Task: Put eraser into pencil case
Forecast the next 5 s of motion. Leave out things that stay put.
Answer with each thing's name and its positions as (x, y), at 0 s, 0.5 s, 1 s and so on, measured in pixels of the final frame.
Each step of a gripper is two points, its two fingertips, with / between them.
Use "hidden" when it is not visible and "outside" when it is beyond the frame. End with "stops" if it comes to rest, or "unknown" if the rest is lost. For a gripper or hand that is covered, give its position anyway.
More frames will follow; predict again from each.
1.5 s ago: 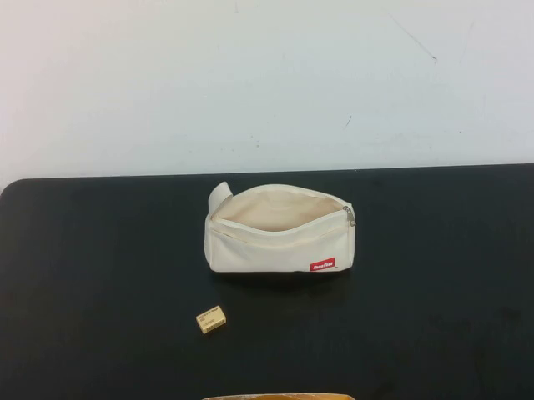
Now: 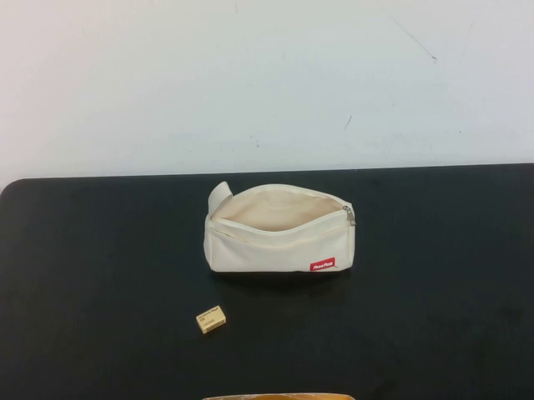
small yellow eraser: (211, 319) (211, 319) (211, 319) (211, 319) (211, 319) hidden hidden (211, 319) hidden hidden (272, 161)
robot's left gripper: outside outside outside (62, 253)/(62, 253) (200, 306)/(201, 307) (223, 297)/(253, 321) (206, 306)/(235, 327) (210, 292)/(238, 313) (217, 320)/(228, 329) (208, 330)/(219, 339) (272, 164)/(286, 171)

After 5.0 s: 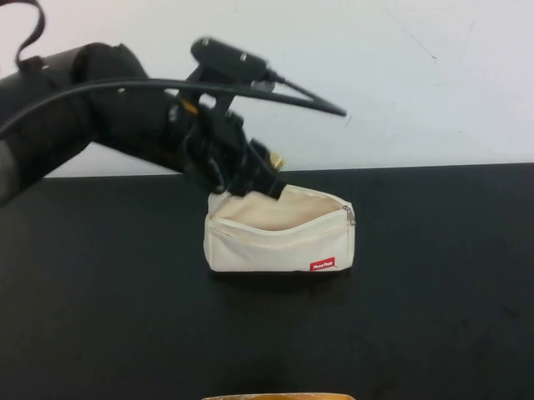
robot's left gripper: (272, 164)/(286, 171) (271, 165)/(305, 185) (210, 15)/(211, 16) (92, 109)/(92, 109) (86, 294)/(86, 294) (69, 379)/(69, 379) outside outside outside stops

